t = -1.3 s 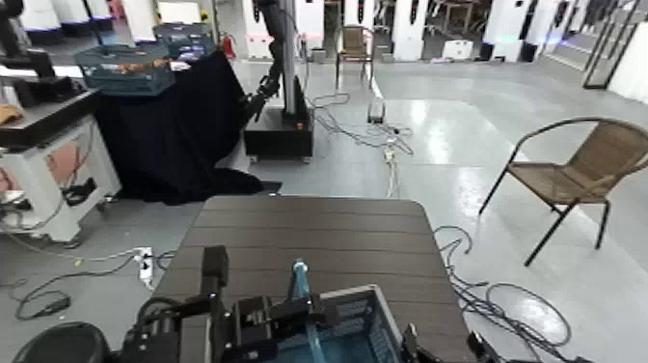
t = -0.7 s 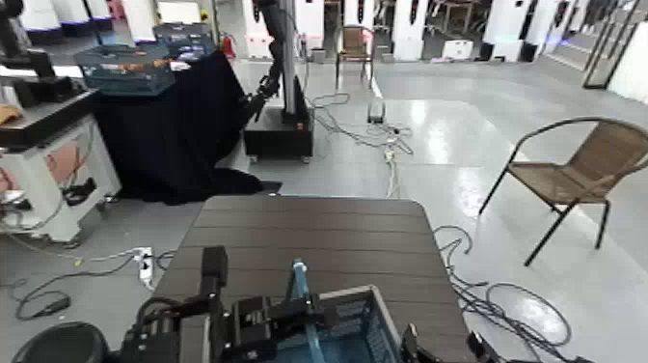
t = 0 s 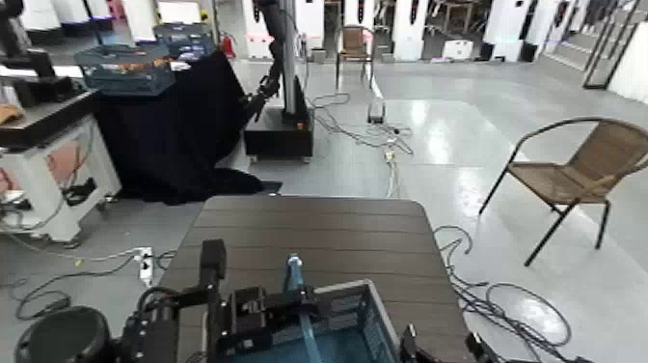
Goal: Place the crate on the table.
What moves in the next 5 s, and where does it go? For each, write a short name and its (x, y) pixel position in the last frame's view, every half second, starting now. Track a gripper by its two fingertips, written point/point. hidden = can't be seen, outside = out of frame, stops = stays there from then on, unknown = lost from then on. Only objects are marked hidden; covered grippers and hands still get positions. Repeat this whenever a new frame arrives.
blue crate with handle: (320, 339) (321, 331) (322, 323) (320, 316) (317, 309) (312, 311) stops
robot's left gripper: (328, 306)/(329, 305) (339, 292)/(339, 291) (348, 278)/(348, 277) (344, 264)/(344, 264) (341, 257)/(341, 257) (338, 261)/(338, 261) (336, 265)/(336, 264) (330, 267)/(332, 262) (317, 268)/(321, 249) (306, 265)/(308, 241) (271, 261)/(274, 239)

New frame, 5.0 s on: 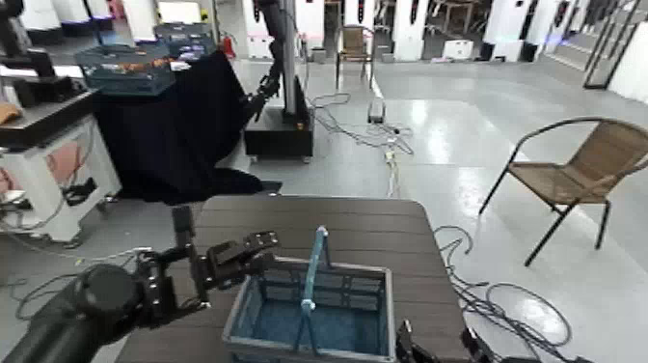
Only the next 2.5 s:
robot's left gripper: (271, 261)/(274, 239) (223, 254)/(238, 246) (173, 274)/(215, 273) (146, 317)/(205, 318) (131, 338)/(197, 342) (136, 339)/(201, 345)

